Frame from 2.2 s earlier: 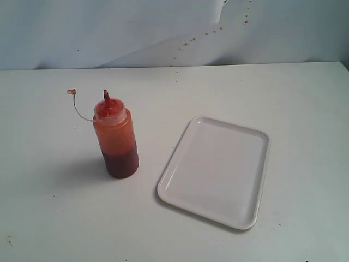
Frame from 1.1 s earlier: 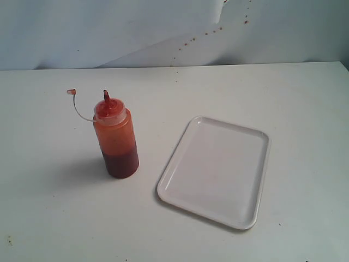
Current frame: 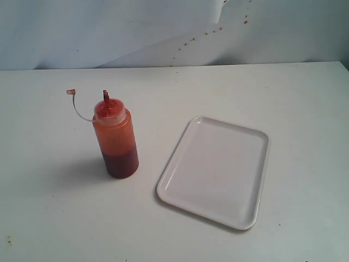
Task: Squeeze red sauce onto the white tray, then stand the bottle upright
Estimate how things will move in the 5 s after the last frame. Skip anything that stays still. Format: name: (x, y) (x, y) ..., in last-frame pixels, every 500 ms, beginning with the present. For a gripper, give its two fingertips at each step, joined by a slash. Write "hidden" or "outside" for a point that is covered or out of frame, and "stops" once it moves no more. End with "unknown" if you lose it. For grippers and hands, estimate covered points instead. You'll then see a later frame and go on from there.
robot's left gripper: outside outside (38, 101)/(38, 101) (71, 138)/(71, 138) (75, 149)/(75, 150) (67, 166)/(98, 189) (73, 164)/(106, 184) (100, 154)/(124, 181) (109, 148)/(130, 175) (115, 148)/(134, 175) (118, 148)/(136, 175)

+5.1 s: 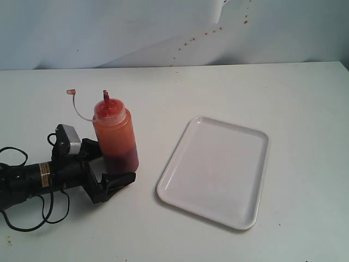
red sauce squeeze bottle: (116, 140) (116, 140) (116, 140) (116, 138) (115, 134) (115, 116) (125, 94) (146, 101) (160, 112) (162, 114) (164, 107)
robot's left gripper: (119, 148)/(136, 175) (126, 139)/(145, 166) (125, 139)/(145, 165) (128, 143)/(141, 160) (128, 142)/(141, 160) (126, 114)/(139, 138) (135, 96)/(150, 123) (136, 89)/(148, 119) (157, 91)/(161, 123) (152, 82)/(152, 112) (154, 70)/(154, 99)

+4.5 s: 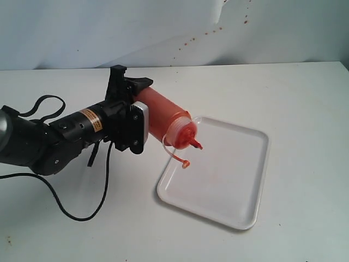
red sauce squeeze bottle: (162, 114) (164, 107) (167, 102) (170, 100) (171, 91) (170, 79) (169, 77) (170, 76) (175, 79) (179, 81) (181, 80)
robot's left gripper: (152, 82)/(152, 112) (154, 70)/(154, 99) (157, 59)/(158, 89) (159, 58)/(160, 88) (161, 53)/(162, 82) (172, 28)/(163, 53) (178, 37)/(161, 53) (182, 35)/(165, 50) (186, 38)/(168, 51) (195, 41)/(177, 54) (196, 39)/(177, 52)
robot's right gripper: outside outside outside outside (313, 117)/(313, 117) (265, 75)/(265, 75) (226, 95)/(253, 74) (188, 102)/(214, 76) (184, 104)/(210, 82) (175, 109)/(202, 87) (162, 107)/(190, 85)

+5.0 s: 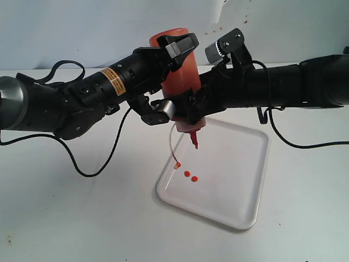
robot's right gripper: (162, 107)/(190, 85) (166, 104)/(185, 89) (166, 104)/(185, 89) (162, 107)/(191, 86) (161, 106)/(190, 86) (165, 109)/(193, 86) (169, 103)/(199, 78) (172, 104)/(202, 81) (173, 97)/(205, 77) (164, 98)/(196, 82) (170, 95)/(192, 83)

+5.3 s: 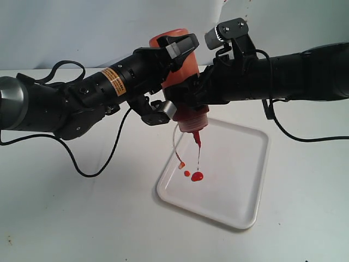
red sauce squeeze bottle: (181, 80) (181, 80) (182, 80) (177, 88) (172, 89) (168, 93) (167, 97) (166, 96) (164, 96) (161, 101) (152, 99)
robot's left gripper: (196, 39)/(178, 52) (196, 39)/(178, 52) (196, 39)/(178, 52) (188, 41)/(172, 58) (164, 50)/(157, 75) (153, 55)/(157, 85) (152, 58)/(156, 88) (152, 58)/(156, 88) (150, 59)/(158, 90) (145, 75)/(157, 105) (143, 78)/(163, 106)
robot's right gripper: (170, 94)/(192, 83) (168, 96)/(199, 81) (178, 87)/(213, 63) (208, 62)/(252, 37) (276, 68)/(276, 67) (325, 134)/(326, 134) stops

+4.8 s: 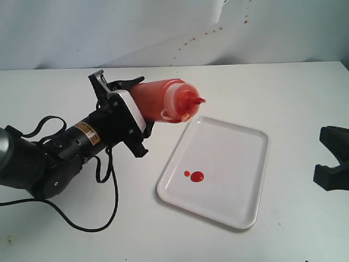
red sauce squeeze bottle: (158, 101) (140, 95) (122, 89) (103, 88) (93, 103) (96, 109) (98, 113) (98, 114) (99, 117) stops
robot's left gripper: (144, 79)/(161, 109) (147, 83)/(170, 108) (122, 90)/(147, 108) (121, 102)/(141, 117) (111, 116)/(127, 133) (115, 123)/(129, 144) (116, 124)/(129, 144) (117, 127)/(130, 148) (118, 127)/(131, 149) (119, 129)/(131, 151) (119, 129)/(131, 152)
robot's right gripper: (326, 134)/(326, 134) (326, 134)/(326, 134) (326, 134)/(326, 134) (326, 134)/(326, 134) (322, 138)/(322, 138) (276, 135)/(276, 135) (223, 154)/(255, 126) (118, 132)/(167, 98) (80, 130)/(128, 92) (82, 122)/(115, 96) (82, 121)/(114, 97)

